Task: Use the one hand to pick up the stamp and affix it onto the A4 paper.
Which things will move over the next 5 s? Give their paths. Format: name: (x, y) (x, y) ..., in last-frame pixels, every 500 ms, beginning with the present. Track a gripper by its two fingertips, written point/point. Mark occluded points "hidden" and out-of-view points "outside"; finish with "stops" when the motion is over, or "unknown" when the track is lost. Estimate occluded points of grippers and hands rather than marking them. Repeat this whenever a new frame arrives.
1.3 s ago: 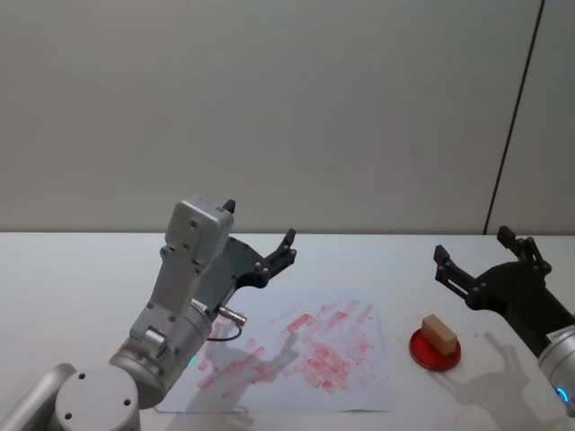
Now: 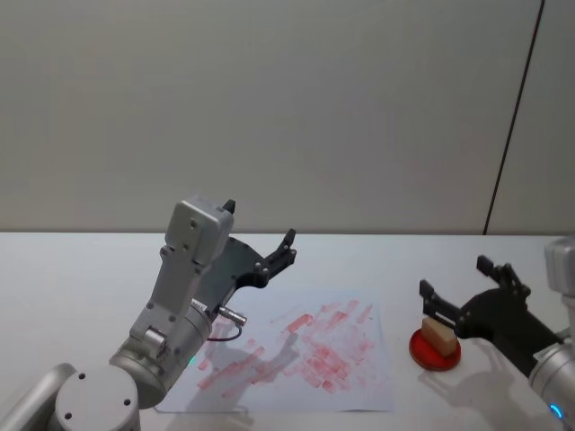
wooden block stamp: (439, 335) (439, 335) (439, 335) (441, 334) (439, 330) (425, 315) (401, 329) (383, 353) (378, 373) (376, 379) (376, 369)
robot's right gripper: (424, 287)/(477, 262) (418, 319)/(467, 292) (414, 339)/(461, 312) (422, 343)/(453, 325) (438, 334)/(449, 328) (425, 319)/(435, 313) (396, 330)/(405, 323) (379, 362)/(388, 353) (375, 381)/(384, 373) (373, 388)/(382, 380) (372, 389)/(382, 380)

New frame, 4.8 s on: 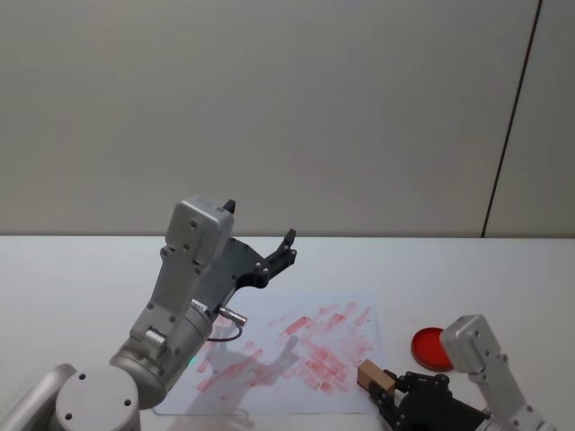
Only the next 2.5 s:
wooden block stamp: (376, 380) (377, 354) (403, 311) (427, 310) (437, 322) (438, 331)
robot's right gripper: (373, 391)/(382, 382) (375, 361)/(384, 353) (402, 312)/(412, 305) (427, 316)/(438, 309) (434, 330)/(445, 323) (430, 338)/(450, 325)

